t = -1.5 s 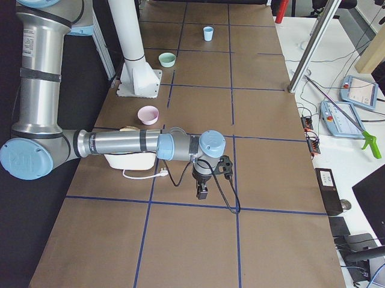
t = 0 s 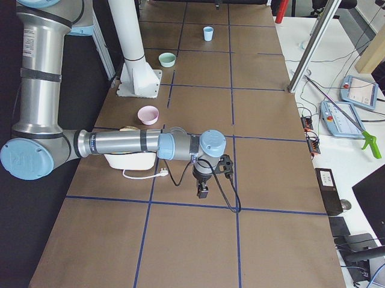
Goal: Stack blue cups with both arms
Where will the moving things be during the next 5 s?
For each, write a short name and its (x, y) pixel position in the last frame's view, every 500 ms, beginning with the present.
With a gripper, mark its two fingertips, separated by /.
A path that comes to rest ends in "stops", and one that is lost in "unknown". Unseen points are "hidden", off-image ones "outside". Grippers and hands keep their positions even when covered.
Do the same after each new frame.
light blue cup: (208, 34) (208, 34) (208, 34) (210, 37) (214, 44) (218, 51) (216, 76) (215, 81) stops
left gripper: (203, 198)/(202, 195) (203, 198)/(202, 195) (203, 198)/(202, 195) (203, 198)/(202, 195) (205, 197)/(203, 194) (206, 196)/(204, 193) (211, 192)/(208, 189) (212, 192)/(209, 189) (213, 187)/(211, 184) (217, 177)/(214, 175) (223, 159)/(221, 157)
right gripper: (218, 10)/(217, 8) (213, 18)/(213, 16) (209, 26)/(209, 24) (209, 34)/(209, 31) (213, 41)/(213, 38) (218, 48)/(218, 45) (215, 73)/(215, 70) (214, 78)/(214, 75) (213, 67)/(213, 64) (212, 41)/(212, 38) outside

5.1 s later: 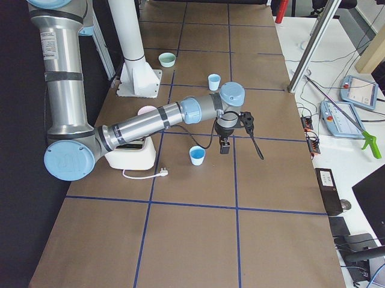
light blue cup: (197, 155) (197, 155) (197, 155) (197, 155) (198, 154) (201, 144) (210, 108) (215, 80) (213, 73) (214, 73) (214, 75)
left gripper: (225, 154)/(224, 151) (216, 157)/(215, 154) (208, 160)/(208, 156) (205, 161)/(204, 157) (202, 161)/(201, 157) (201, 152)/(201, 148) (209, 114)/(209, 110) (213, 85)/(213, 82) (210, 77)/(210, 74) (212, 77)/(211, 74) (216, 82)/(216, 79)

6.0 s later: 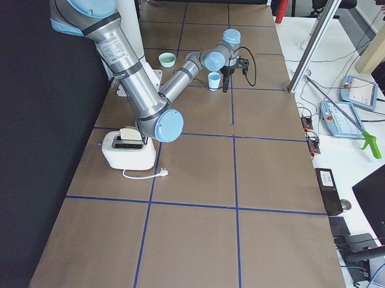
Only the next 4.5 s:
left gripper: (224, 92)/(226, 90) (238, 136)/(239, 133) (225, 168)/(225, 164) (208, 197)/(207, 194) (203, 208)/(202, 204) stops

